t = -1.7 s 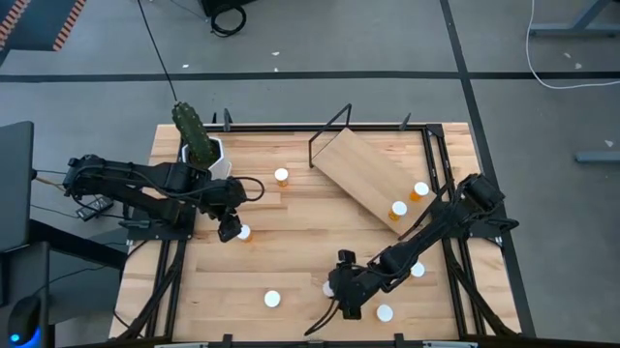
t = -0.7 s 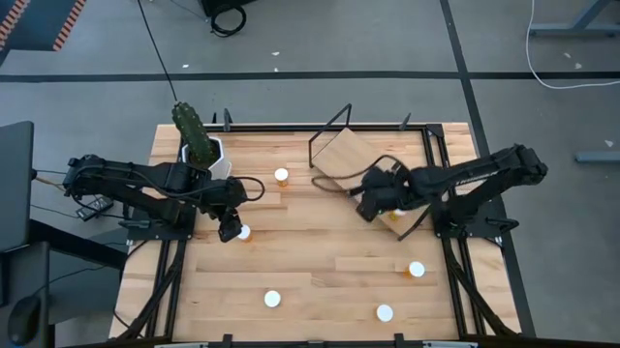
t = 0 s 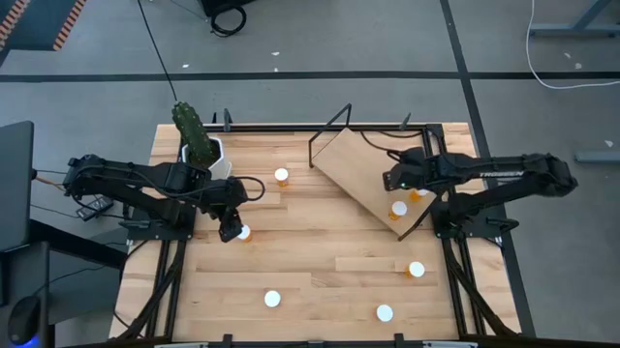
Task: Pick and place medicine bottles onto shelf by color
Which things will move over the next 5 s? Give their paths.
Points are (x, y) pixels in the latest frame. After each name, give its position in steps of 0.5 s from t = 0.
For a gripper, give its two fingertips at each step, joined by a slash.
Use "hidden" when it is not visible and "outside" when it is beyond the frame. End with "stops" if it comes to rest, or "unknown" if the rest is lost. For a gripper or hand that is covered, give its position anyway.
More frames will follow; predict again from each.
robot's left gripper: (237, 214)/(242, 226) (243, 216)/(248, 228) (243, 216)/(248, 228) (244, 216)/(248, 228) (242, 216)/(247, 228) (231, 216)/(236, 232) (236, 218)/(241, 241) (242, 223)/(244, 247) (240, 219)/(244, 242) (241, 224)/(245, 246) (245, 223)/(250, 244)
robot's right gripper: (395, 174)/(408, 171) (395, 173)/(408, 172) (395, 172)/(409, 170) (393, 173)/(407, 171) (393, 168)/(409, 165) (383, 159)/(397, 154) (382, 165)/(395, 158) stops

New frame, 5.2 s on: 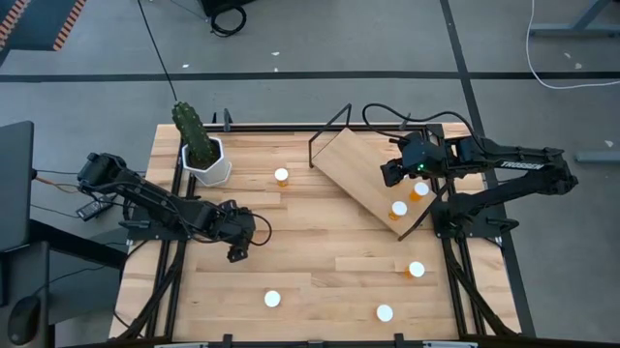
orange medicine bottle with white cap: hidden hidden hidden (304, 200) (330, 197) hidden hidden hidden hidden (331, 225) (331, 225)
robot's left gripper: (244, 223)/(248, 243) (246, 230)/(249, 243) (264, 219)/(267, 233) (307, 189)/(310, 204) (337, 186)/(340, 200) (331, 201)/(333, 215) (330, 216)/(332, 229) (331, 216)/(333, 232) (320, 206)/(324, 227) (295, 205)/(297, 224) (269, 206)/(274, 222)
robot's right gripper: (381, 168)/(394, 162) (381, 168)/(394, 162) (381, 168)/(394, 163) (386, 182)/(399, 175) (391, 190)/(403, 184) (393, 196)/(405, 189) (393, 198)/(405, 190) (393, 198)/(405, 191) (390, 199)/(400, 190) (358, 202)/(369, 192) (333, 209)/(344, 198)

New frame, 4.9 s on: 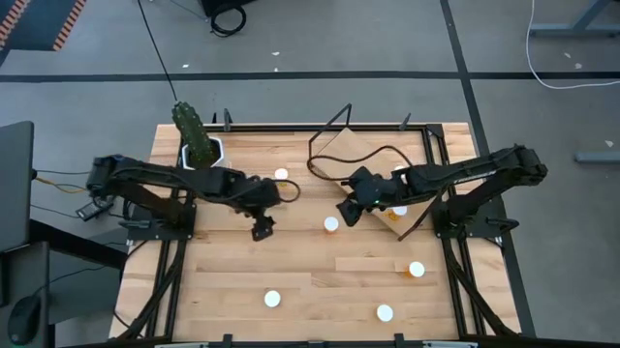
robot's left gripper: (270, 206)/(274, 223) (258, 215)/(264, 229) stops
robot's right gripper: (337, 206)/(347, 196) (324, 216)/(333, 204) (325, 226)/(332, 210) (325, 231)/(333, 212) (325, 232)/(334, 213) (325, 231)/(334, 212) (324, 234)/(334, 215) (325, 232)/(334, 216) (329, 228)/(337, 216) (333, 218)/(340, 208) (356, 195)/(367, 188)

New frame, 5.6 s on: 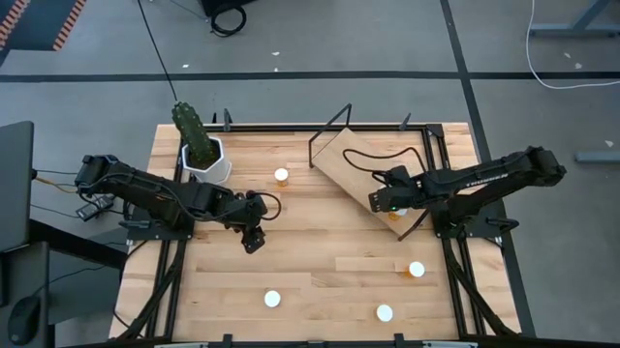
robot's left gripper: (259, 223)/(264, 235) (259, 223)/(264, 235) (258, 223)/(264, 235) (258, 223)/(264, 235) (257, 225)/(263, 237) (257, 236)/(263, 247) (271, 264)/(272, 276) (283, 271)/(284, 281) (270, 281)/(267, 298) (264, 287)/(259, 310) (271, 285)/(268, 311)
robot's right gripper: (378, 195)/(390, 191) (374, 196)/(385, 192) (373, 195)/(385, 191) (372, 195)/(386, 191) (369, 193)/(386, 187) (369, 192)/(386, 184) (364, 213)/(378, 201) (367, 242)/(377, 229) (371, 298)/(378, 284) (380, 320)/(395, 313) (383, 313)/(401, 309)

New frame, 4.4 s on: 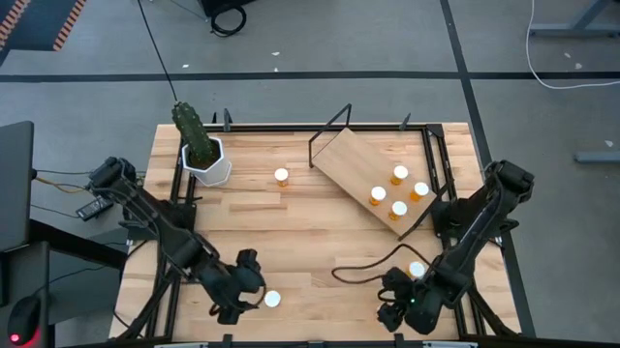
robot's left gripper: (263, 286)/(257, 308) (270, 286)/(267, 312) (275, 289)/(269, 315) (278, 286)/(271, 310) (277, 287)/(272, 312) (277, 287)/(272, 311) (279, 286)/(273, 310) (281, 289)/(276, 312) (281, 290)/(276, 311) (282, 288)/(278, 308) (288, 277)/(285, 297)
robot's right gripper: (379, 320)/(392, 309) (384, 318)/(402, 313) (378, 308)/(392, 297) (382, 320)/(380, 297) (388, 323)/(382, 300) (391, 328)/(381, 304) (391, 328)/(380, 304) (390, 327)/(380, 303) (388, 326)/(379, 304) stops

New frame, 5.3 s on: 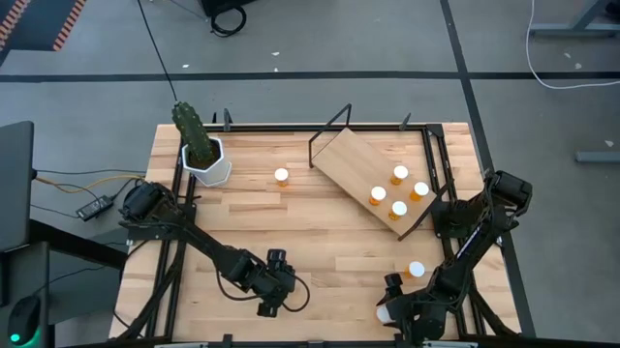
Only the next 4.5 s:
orange medicine bottle with white cap: (384, 313) (370, 301) (355, 248) hidden hidden hidden (379, 159) stops
robot's left gripper: (288, 277)/(286, 297) (293, 267)/(290, 287) (303, 241)/(299, 260) (304, 234)/(302, 252) (316, 219)/(316, 239) (330, 191)/(336, 210) (331, 191)/(339, 209) (330, 192)/(339, 210) (319, 195)/(328, 213) (287, 202)/(294, 221)
robot's right gripper: (384, 325)/(378, 306) (371, 313)/(368, 297) (343, 254)/(350, 239) (359, 177)/(373, 169) (372, 156)/(385, 151) (371, 155)/(382, 149) (370, 160)/(381, 153) (369, 159)/(380, 152) (368, 161)/(381, 152) (369, 156)/(383, 147)

